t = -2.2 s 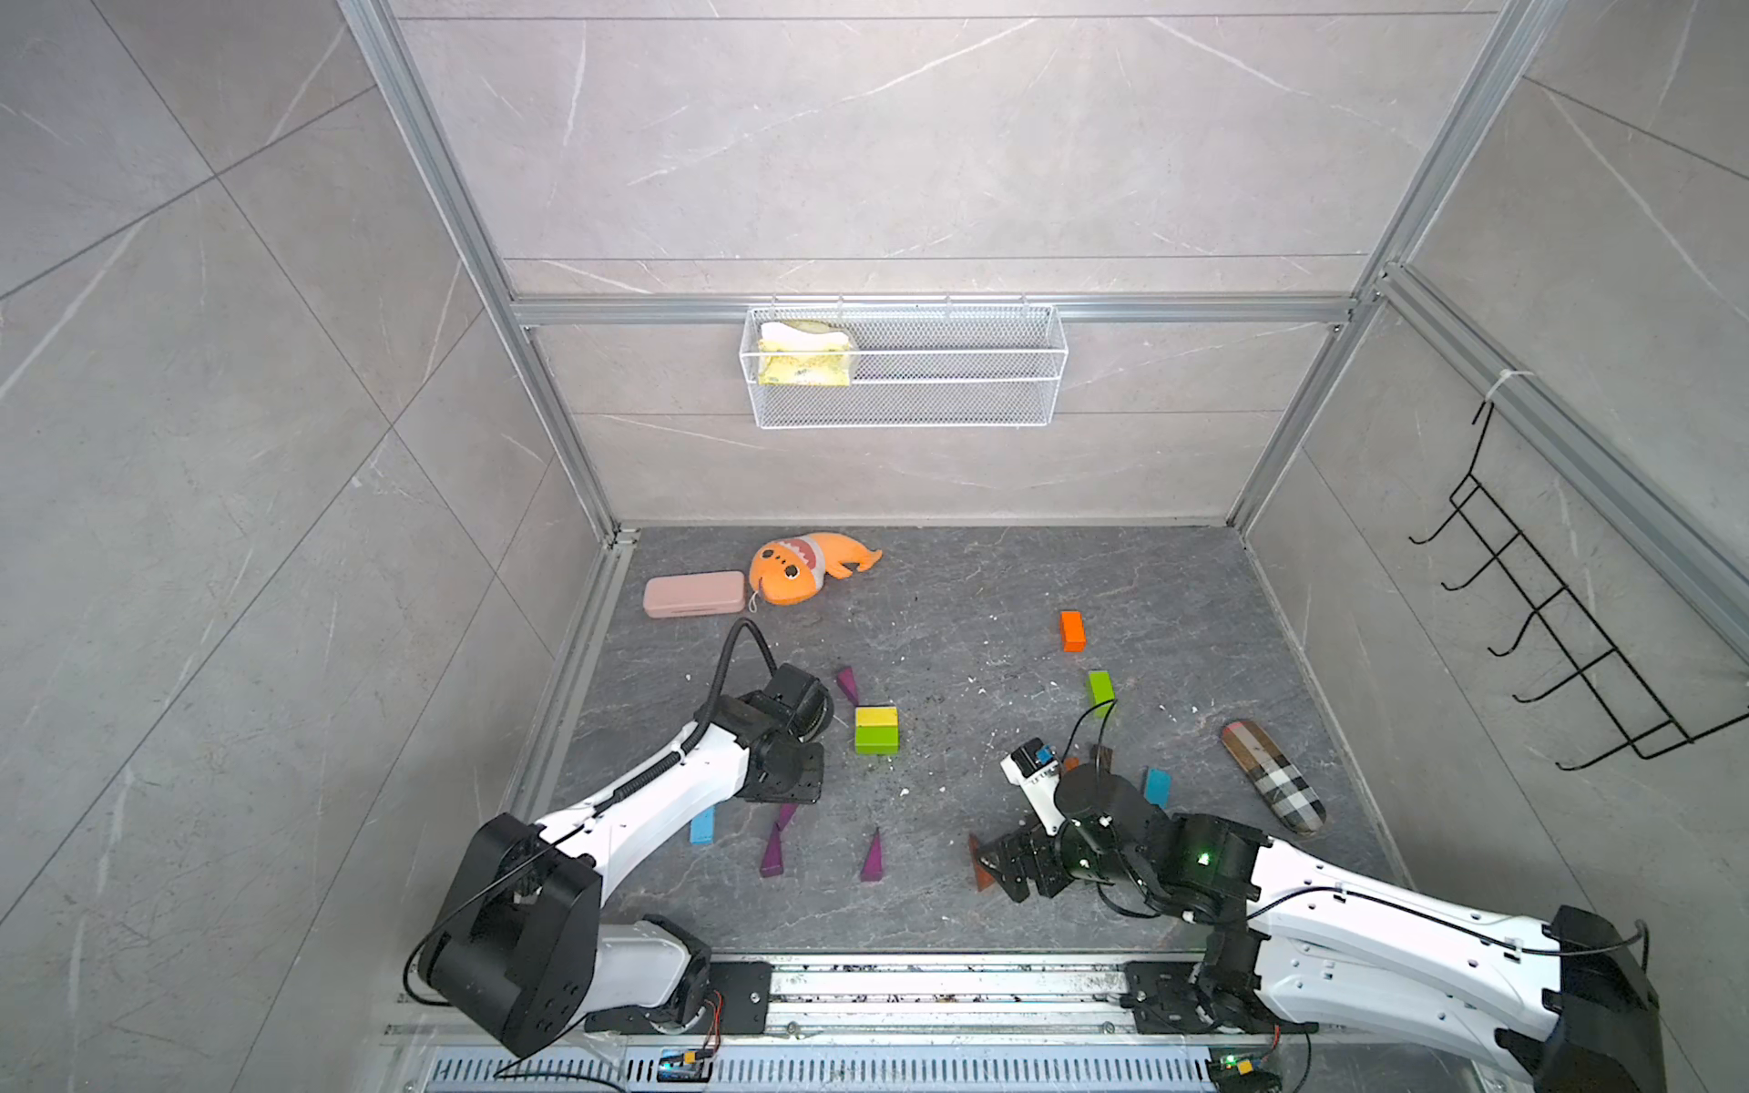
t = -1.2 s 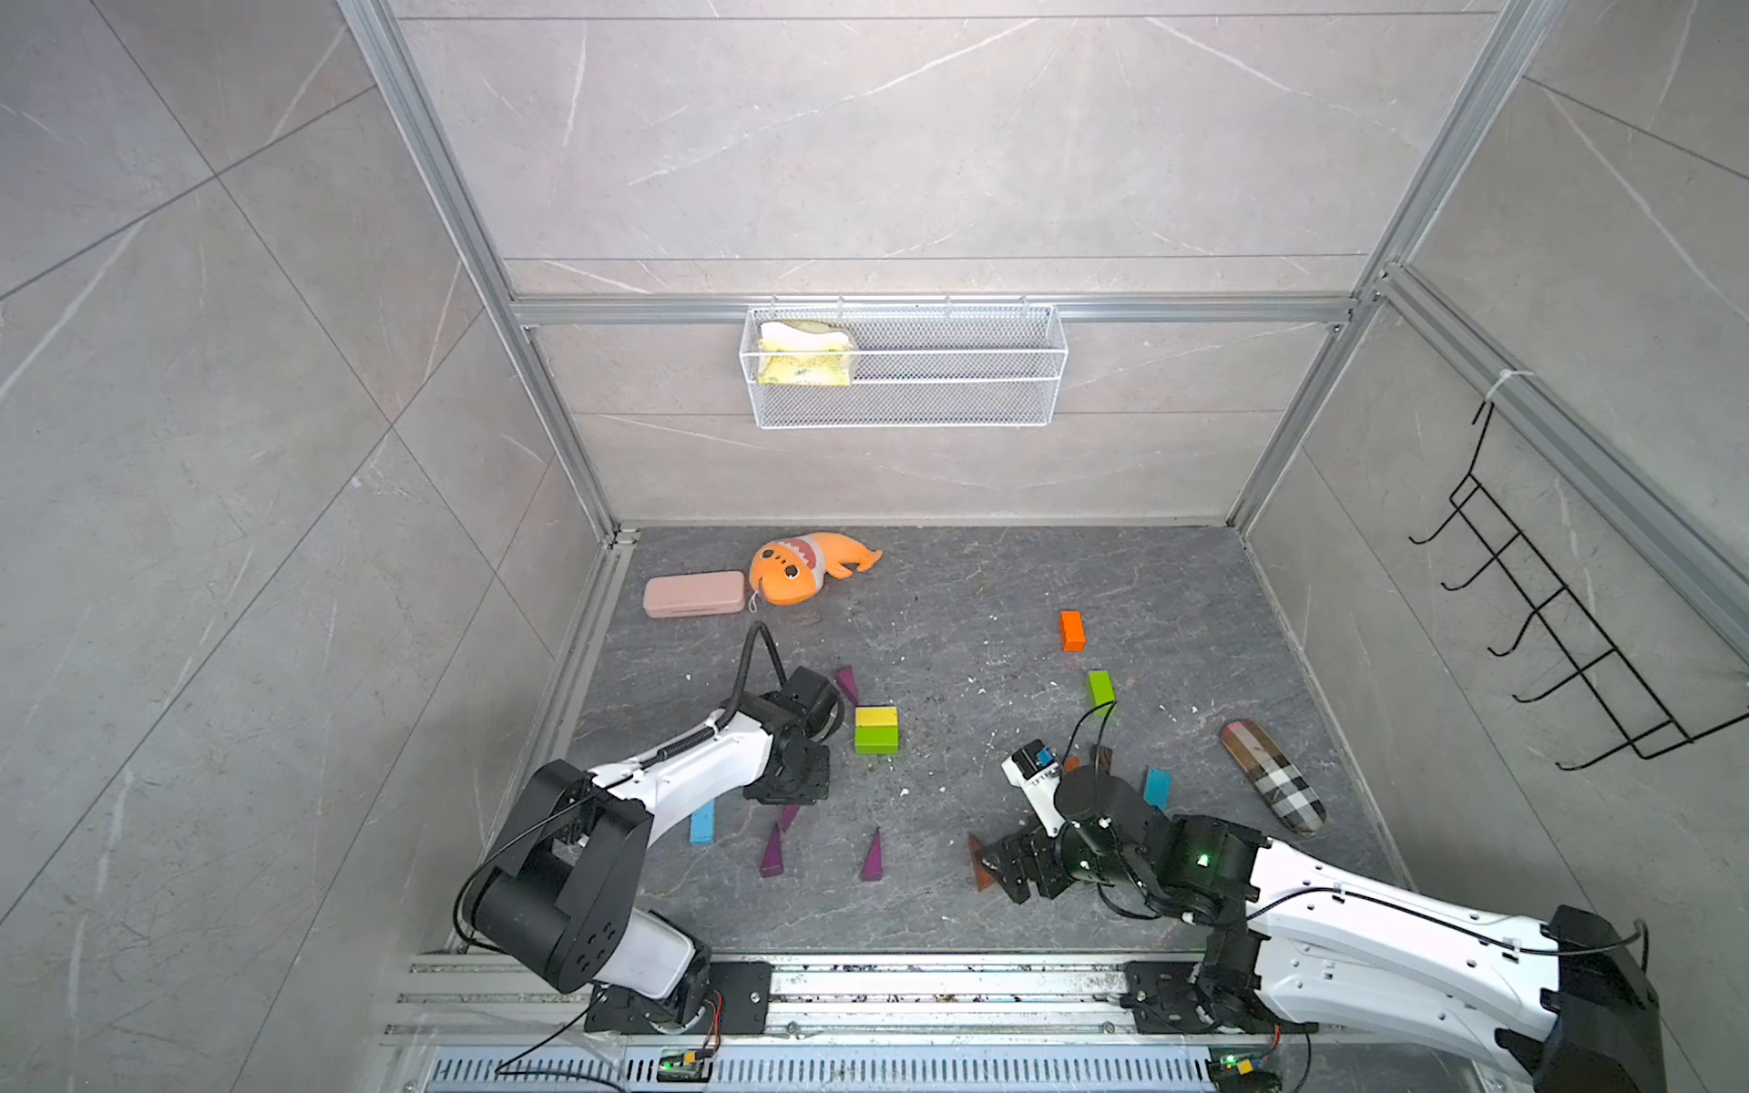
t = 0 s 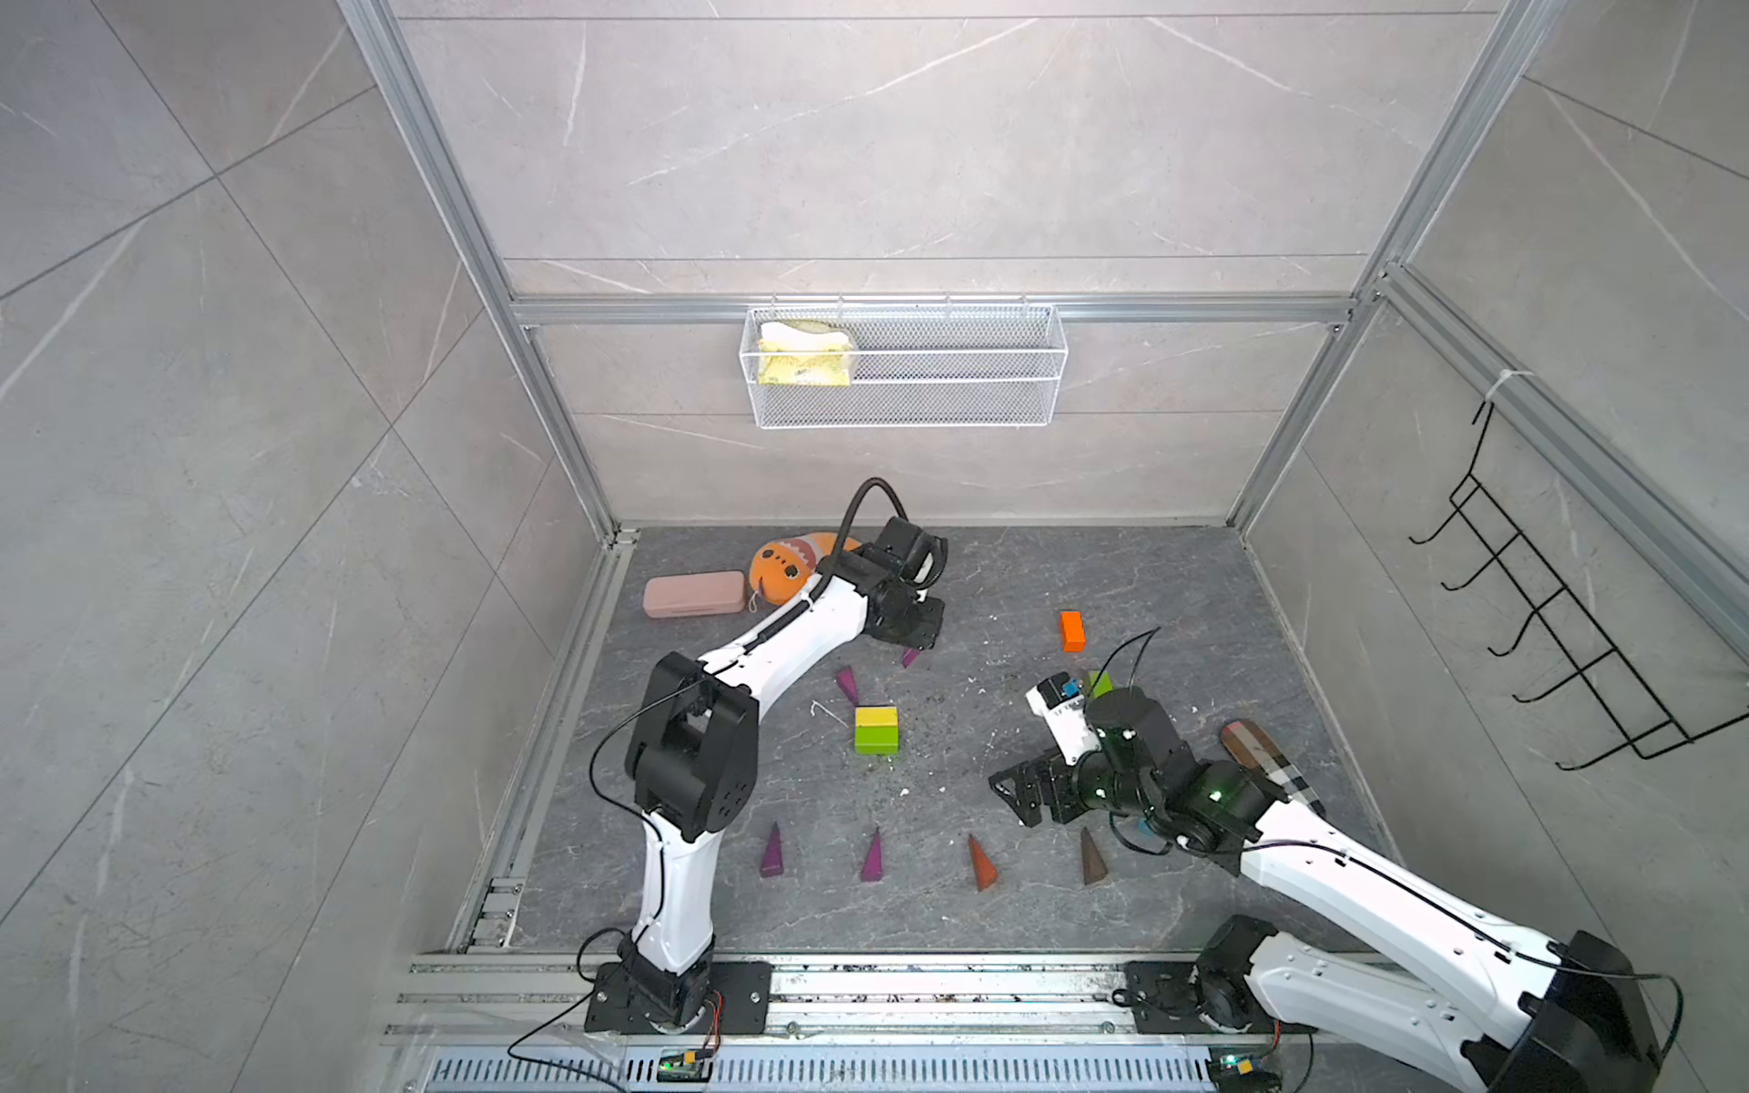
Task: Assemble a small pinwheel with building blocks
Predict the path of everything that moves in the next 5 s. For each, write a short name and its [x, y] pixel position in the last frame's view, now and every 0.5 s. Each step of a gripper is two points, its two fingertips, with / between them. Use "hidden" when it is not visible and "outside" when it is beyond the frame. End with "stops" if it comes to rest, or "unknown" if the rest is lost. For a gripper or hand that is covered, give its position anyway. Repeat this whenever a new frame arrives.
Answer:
purple wedge block: [910, 650] [916, 667] [906, 683] stops
left gripper: [902, 642]/[921, 650] [912, 659]/[929, 670] [904, 675]/[920, 686] [902, 678]/[918, 689] stops
right gripper: [989, 781]/[1030, 825] [1003, 792]/[1050, 837] [1004, 804]/[1055, 848] stops

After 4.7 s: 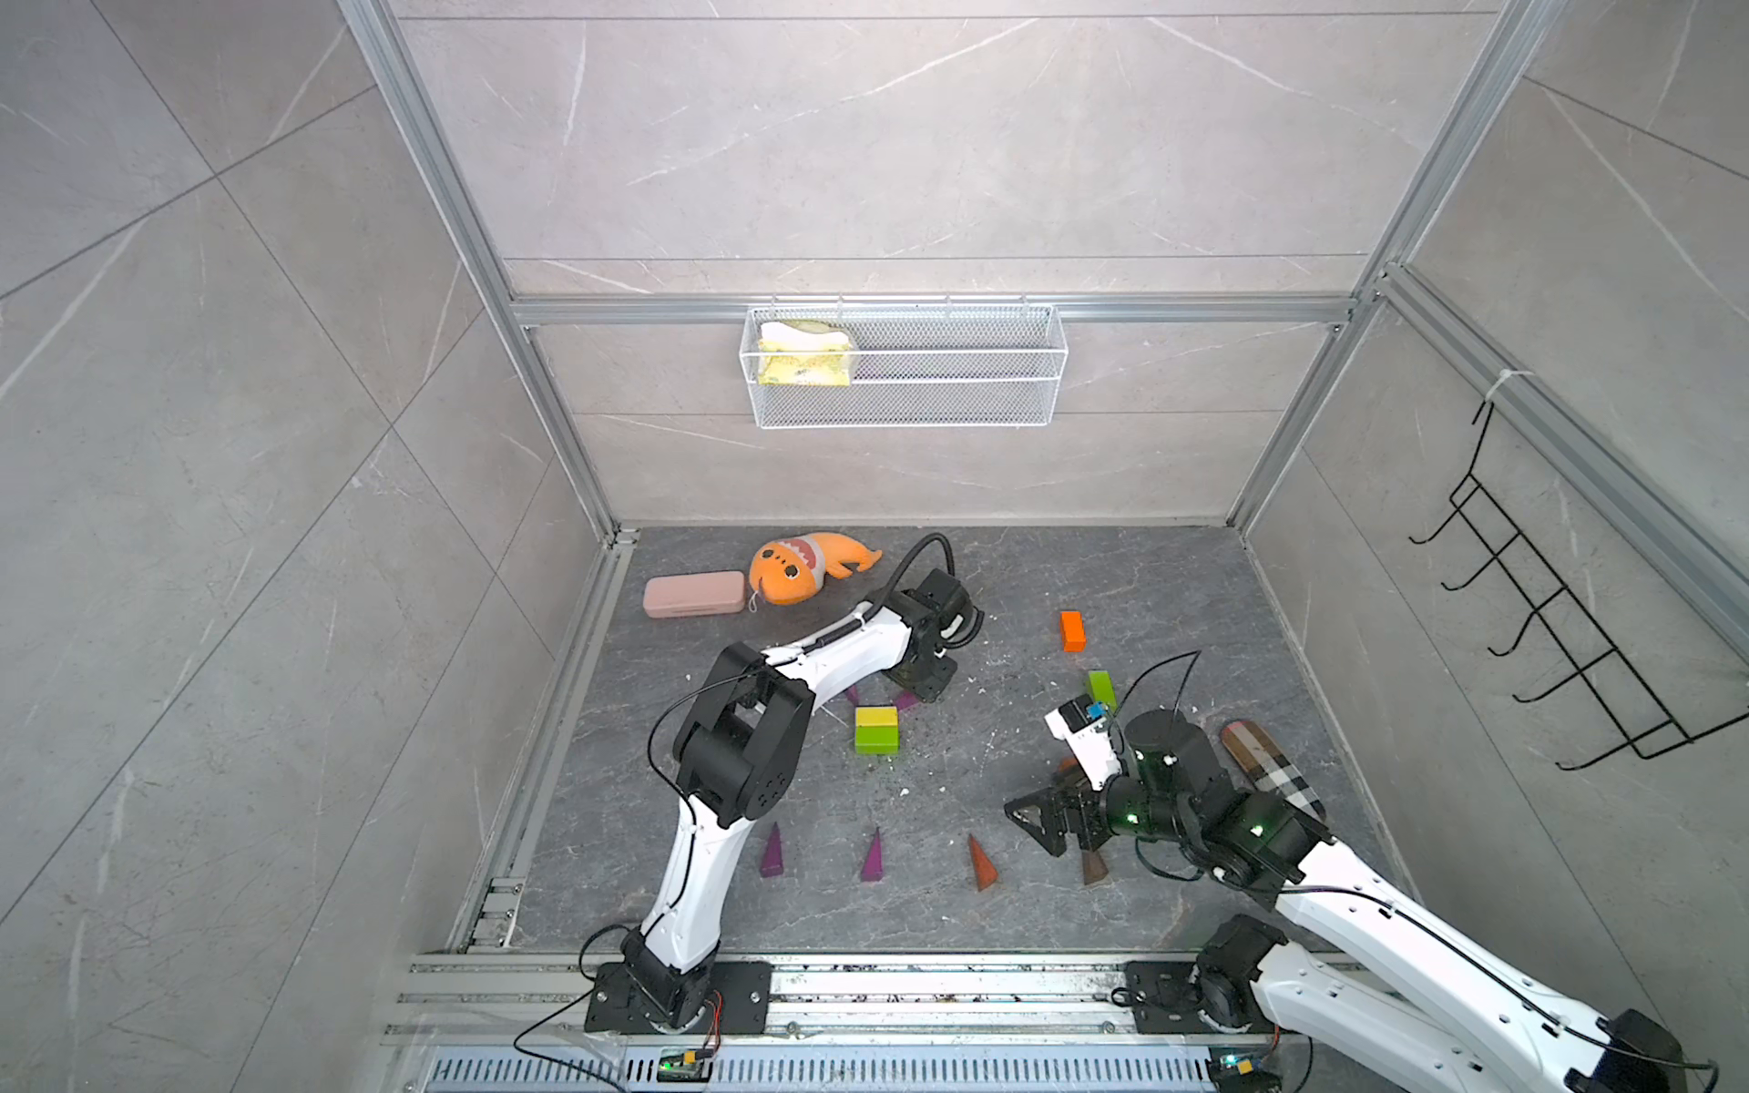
left gripper: [899, 680]/[924, 700] [899, 680]/[924, 700] [870, 689]/[897, 705] [813, 721]/[844, 731] [749, 845]/[787, 848] [750, 868]/[787, 868] [760, 861]/[787, 861] [762, 861]/[784, 861] [762, 863]/[784, 863] [772, 835]/[793, 837] [794, 770]/[814, 777]

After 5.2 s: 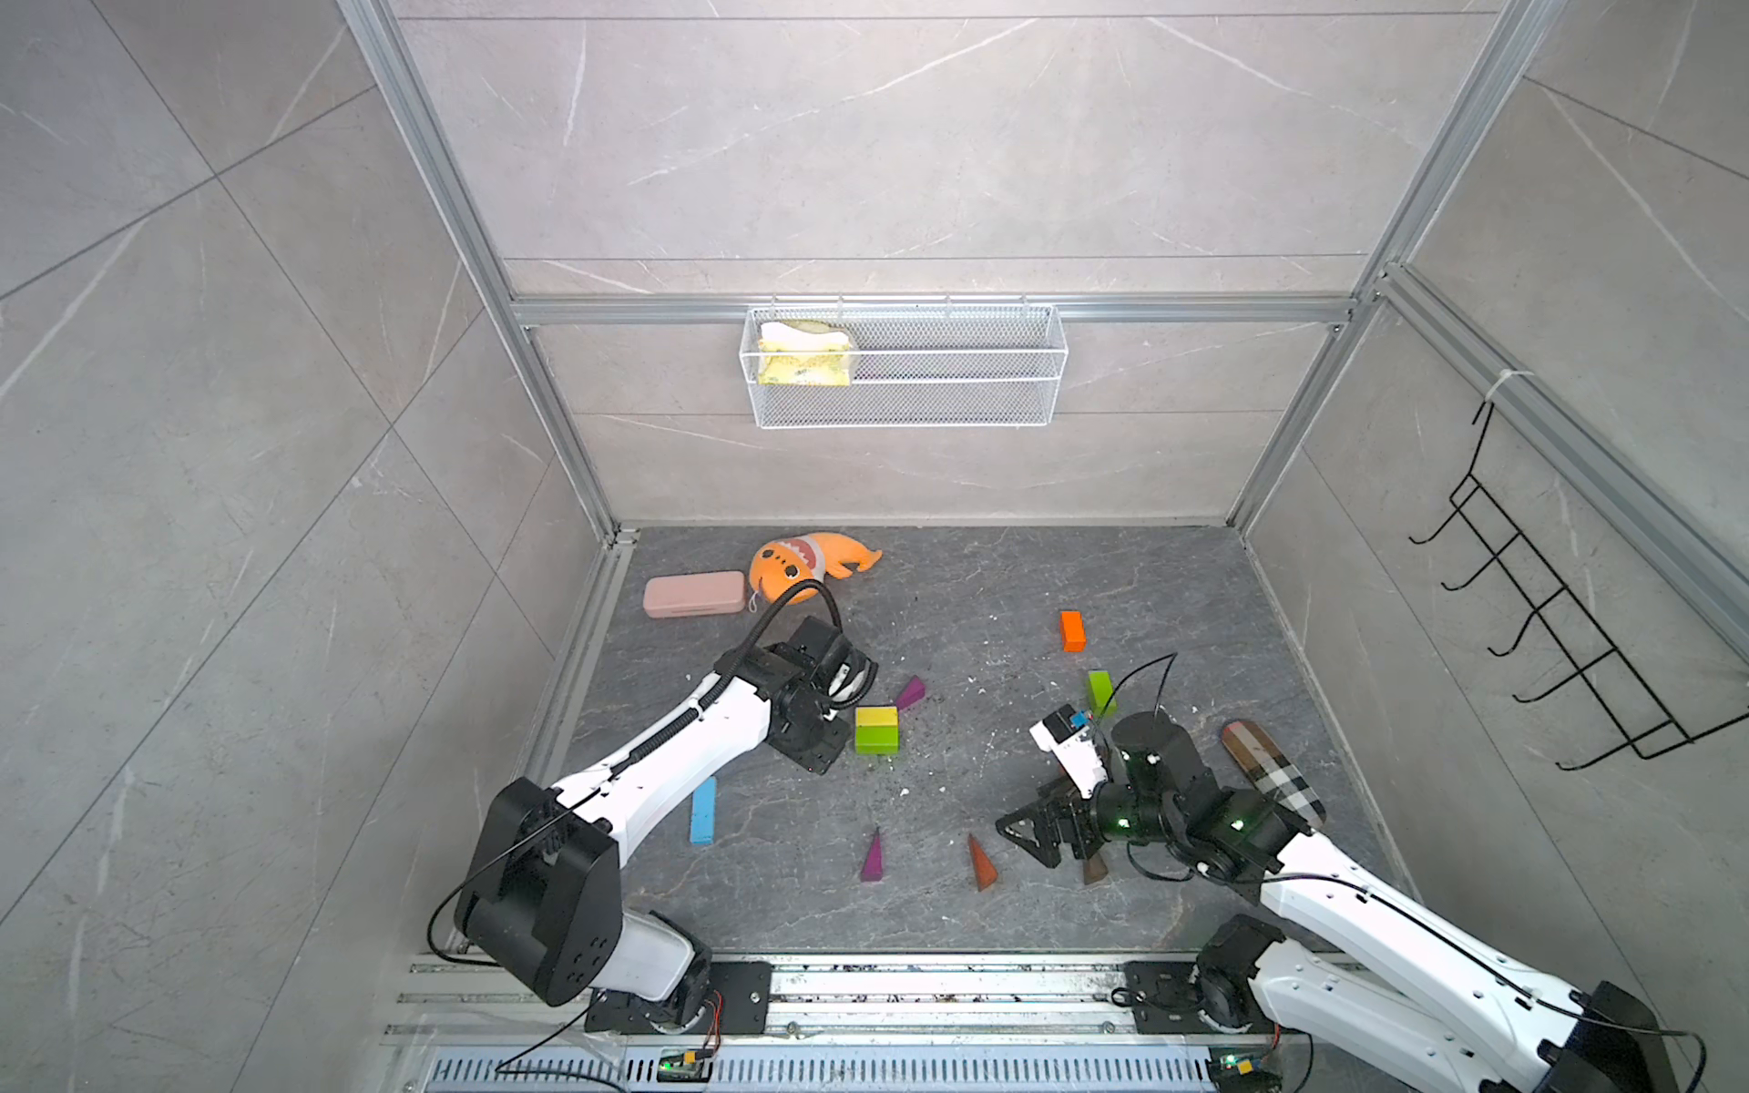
left gripper: [801, 757]/[817, 768] [806, 751]/[820, 765] [805, 758]/[819, 772] [803, 765]/[817, 779] [803, 769]/[817, 783] [806, 771]/[819, 784] [808, 766]/[822, 780] [809, 765]/[823, 779] [803, 762]/[828, 781] [801, 760]/[825, 781] [762, 735]/[792, 749]

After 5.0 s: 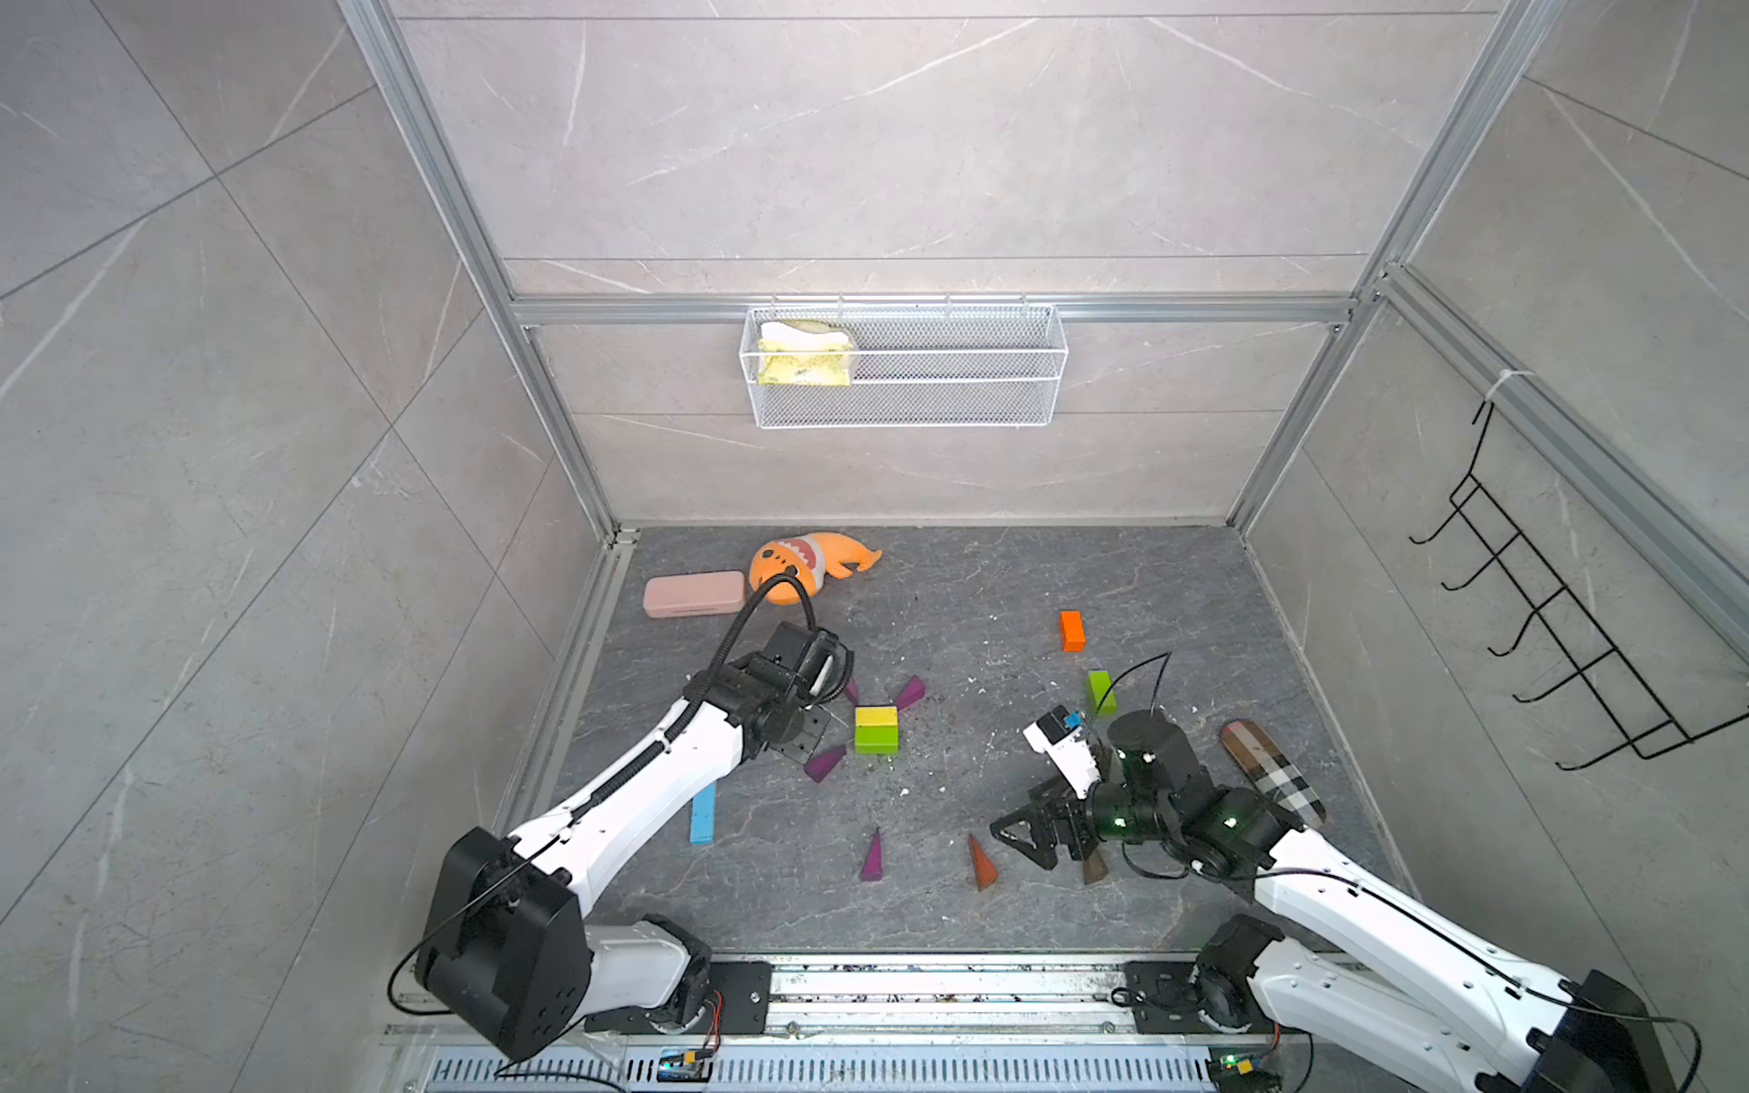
left gripper: [762, 735]/[792, 749] [768, 833]/[790, 828] [790, 803]/[806, 798] [800, 790]/[813, 788] [806, 780]/[817, 780] [808, 777]/[819, 779] [809, 776]/[820, 779] [811, 776]/[822, 779] [835, 757]/[840, 773] [847, 745]/[845, 776] [789, 779]/[778, 819]
right gripper: [989, 825]/[1047, 866] [989, 828]/[1047, 869] [989, 825]/[1047, 869] [989, 825]/[1047, 869] [989, 825]/[1047, 869] [989, 825]/[1047, 869] [989, 825]/[1047, 869] [989, 825]/[1047, 869] [984, 829]/[1032, 872] [963, 842]/[1000, 878] [884, 883]/[916, 895]

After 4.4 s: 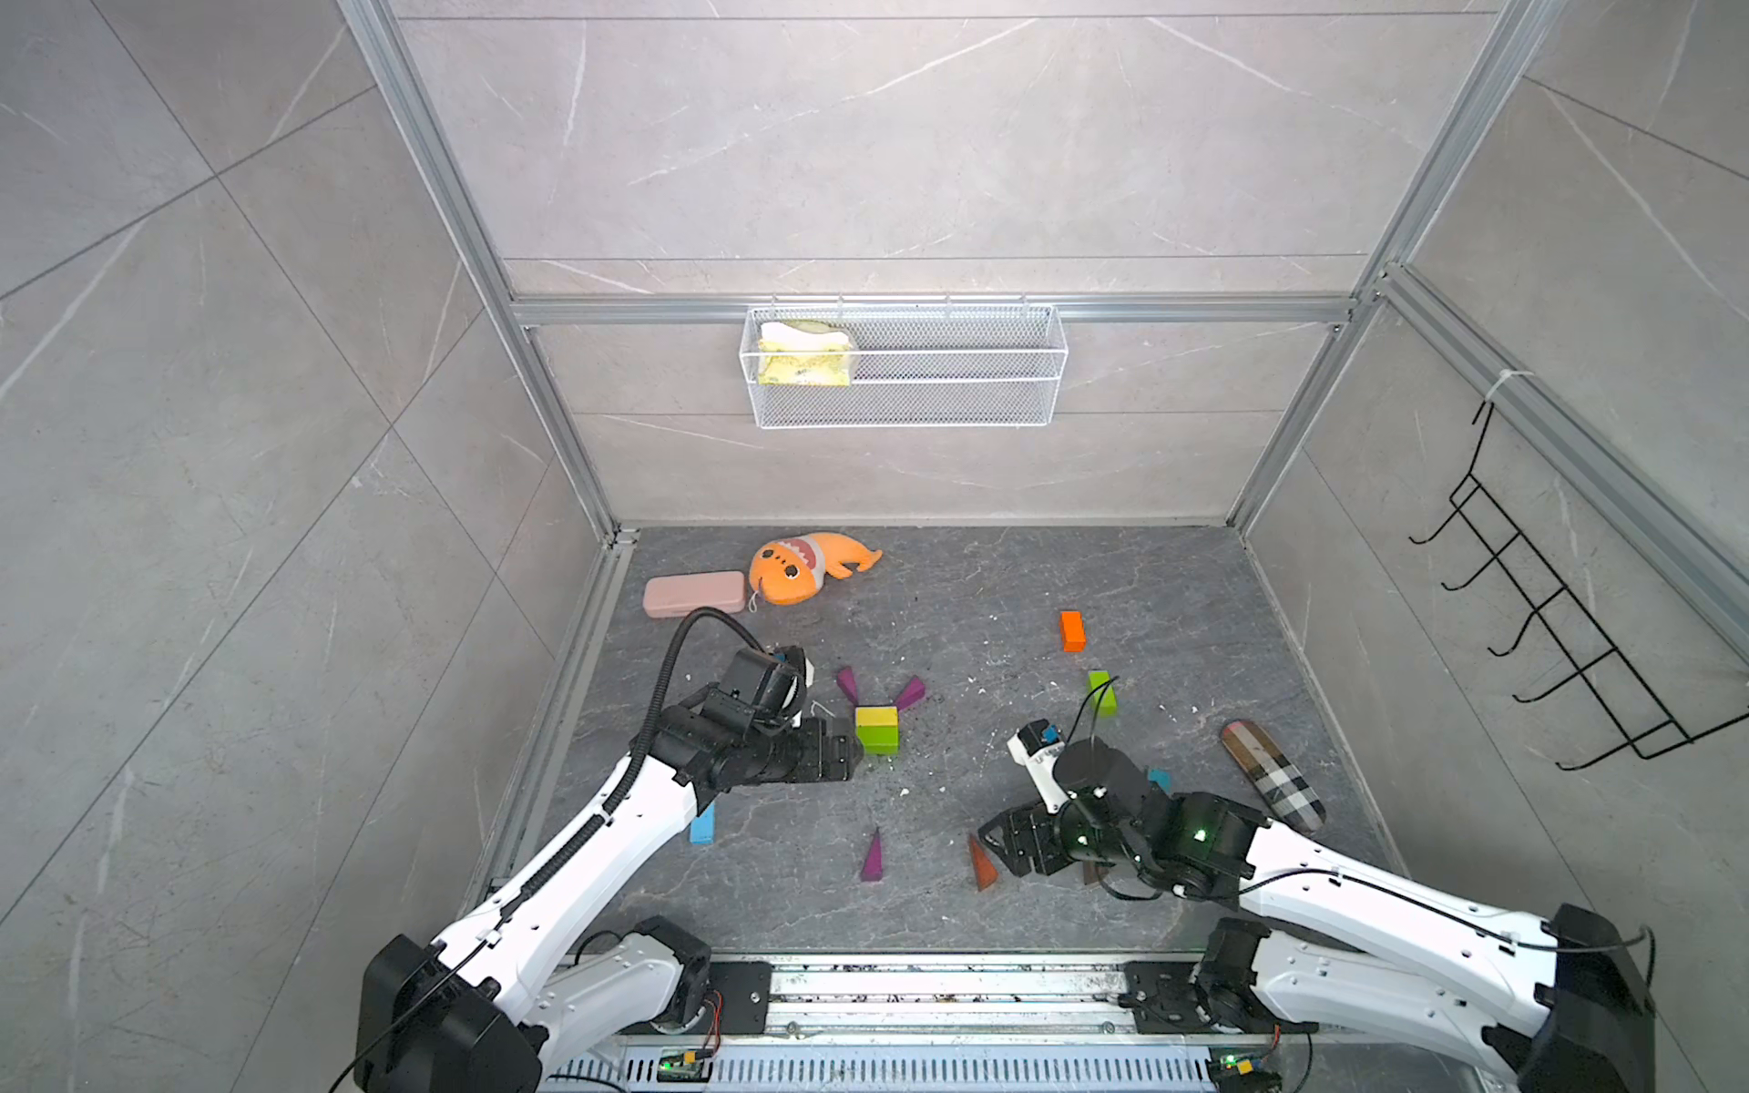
left gripper: [858, 738]/[858, 768] [800, 772]/[791, 811] [765, 790]/[752, 835] [765, 787]/[752, 833] [767, 787]/[753, 833] [785, 780]/[772, 824] [842, 736]/[832, 767] [844, 678]/[836, 702] [840, 688]/[835, 711] [817, 672]/[828, 700] [817, 672]/[828, 700]
right gripper: [978, 833]/[1017, 874] [900, 874]/[933, 891] [853, 891]/[884, 894] [855, 874]/[885, 877] [859, 866]/[884, 869] [871, 864]/[893, 865] [919, 844]/[940, 838] [954, 797]/[971, 786] [944, 780]/[960, 769] [935, 773]/[951, 762] [929, 773]/[946, 762]

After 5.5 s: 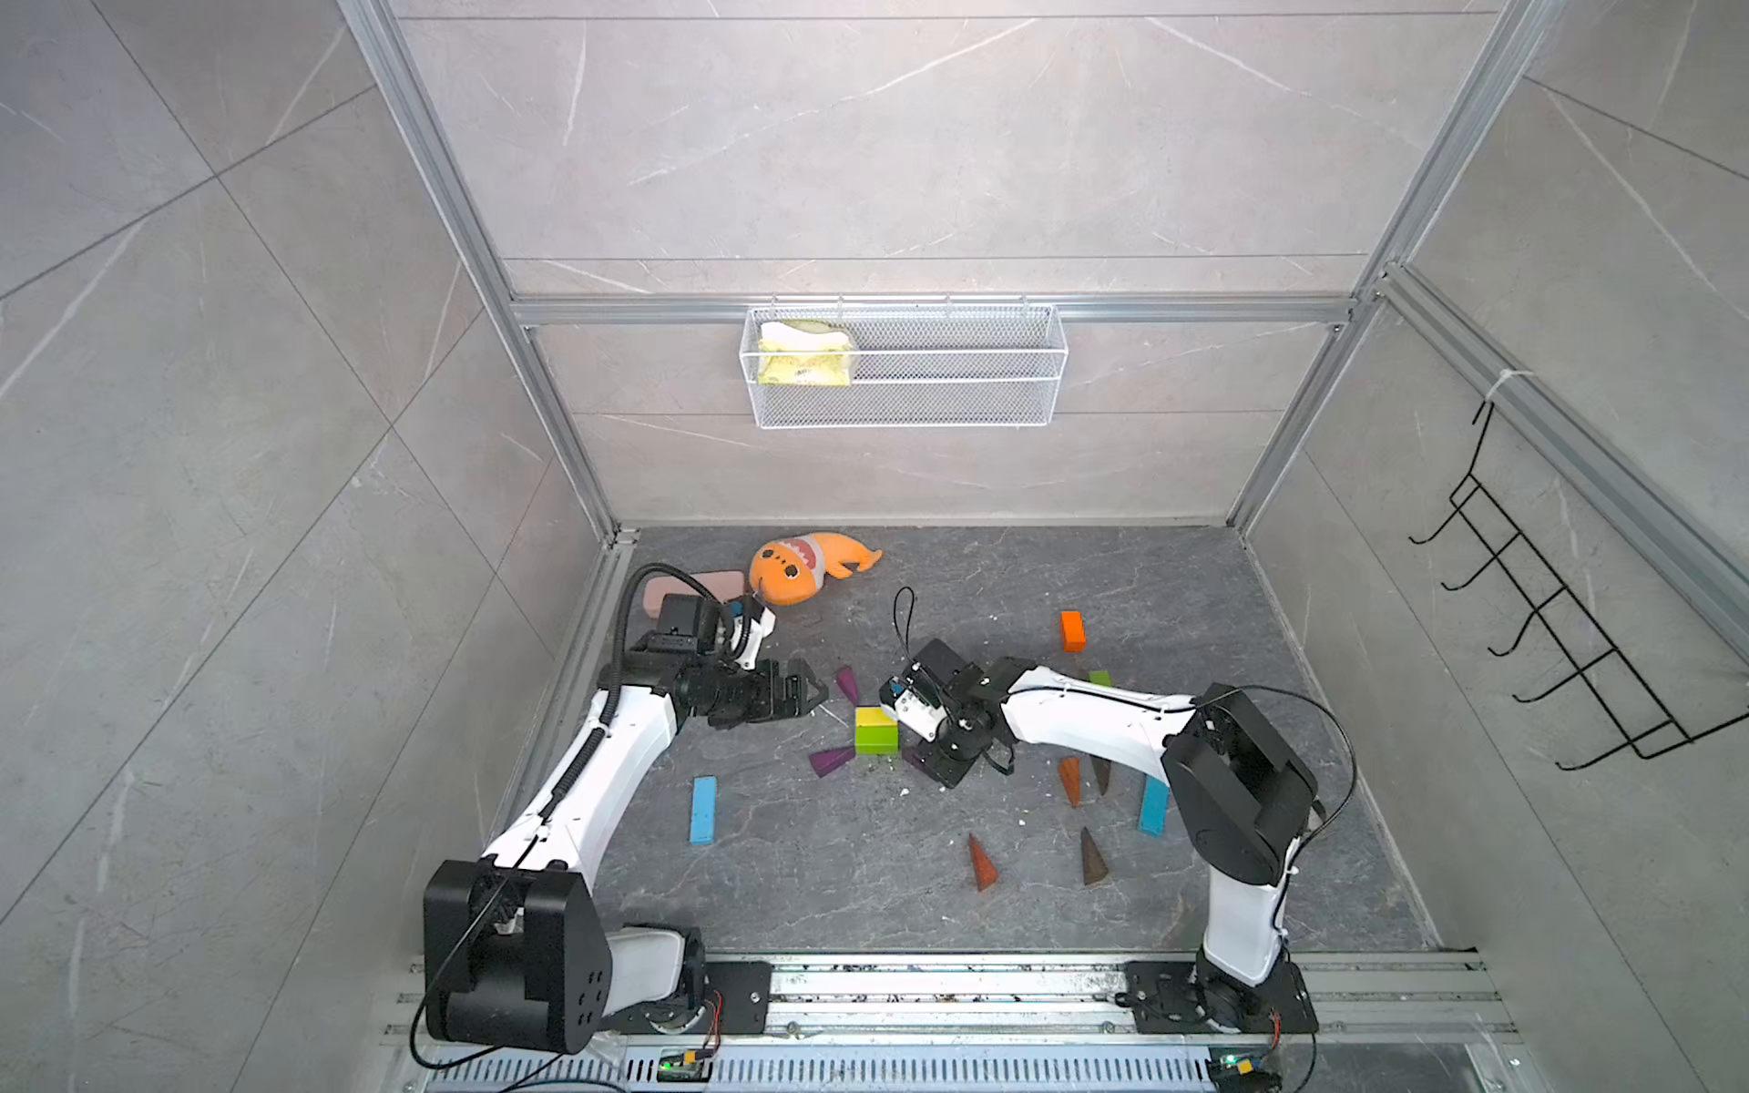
right gripper: [924, 773]/[940, 760] [924, 773]/[940, 760] [921, 776]/[943, 757] [929, 780]/[951, 761] [937, 783]/[959, 764] [946, 787]/[967, 768] [960, 789]/[976, 775] [975, 792]/[985, 783] [974, 792]/[982, 784] [955, 786]/[963, 777] [937, 779]/[946, 771]

